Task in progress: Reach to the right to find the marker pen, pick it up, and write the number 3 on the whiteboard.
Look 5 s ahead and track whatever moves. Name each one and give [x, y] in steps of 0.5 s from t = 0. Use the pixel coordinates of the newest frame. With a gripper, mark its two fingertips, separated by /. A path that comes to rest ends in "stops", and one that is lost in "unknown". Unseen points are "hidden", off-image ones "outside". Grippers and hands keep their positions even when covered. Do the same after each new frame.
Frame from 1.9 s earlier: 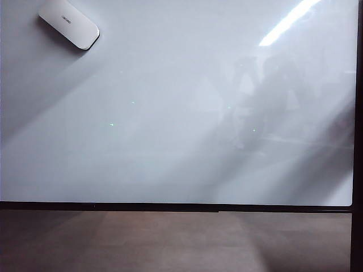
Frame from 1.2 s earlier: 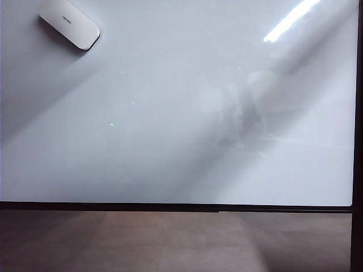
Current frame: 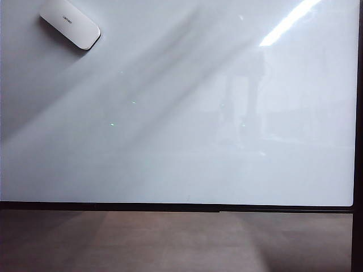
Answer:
marker pen: hidden [227, 3] [229, 8] [229, 3] [223, 15] [221, 19] [224, 17] [229, 16] [232, 16] [233, 19] [232, 25]
right gripper: outside [233, 2]/[235, 0] [235, 7]/[237, 4] [234, 3]/[236, 1] [227, 16]/[229, 12] [225, 20]/[228, 16] [227, 18]/[230, 14] [233, 17]/[235, 14] [236, 18]/[238, 14] [237, 21]/[239, 17] [236, 28]/[238, 24]

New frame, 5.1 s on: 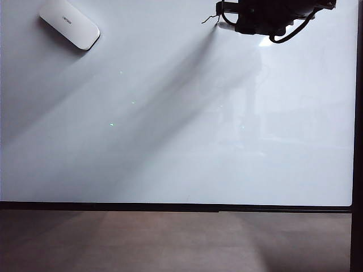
marker pen: [231, 27] [228, 25] [225, 22] [222, 26] [221, 32] [221, 34] [225, 35] [231, 33] [232, 35] [231, 43] [227, 46]
right gripper: [235, 30]/[238, 26] [232, 27]/[235, 23] [229, 24]/[232, 20] [227, 27]/[229, 23] [225, 34]/[227, 30] [225, 36]/[227, 32] [229, 37]/[232, 33] [235, 37]/[237, 33] [236, 40]/[238, 35] [235, 46]/[237, 42] [231, 49]/[233, 45]

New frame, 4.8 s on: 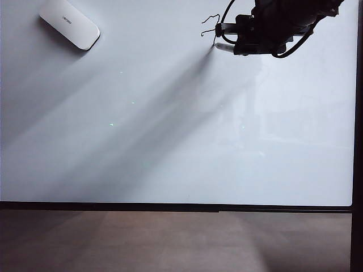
marker pen: [230, 49] [222, 43] [220, 49] [222, 46] [229, 46] hidden hidden hidden hidden [356, 41] [357, 47]
right gripper: [234, 52]/[237, 48] [226, 45]/[229, 41] [224, 52]/[226, 48] [226, 49]/[228, 45] [233, 49]/[235, 45] outside outside outside outside outside outside

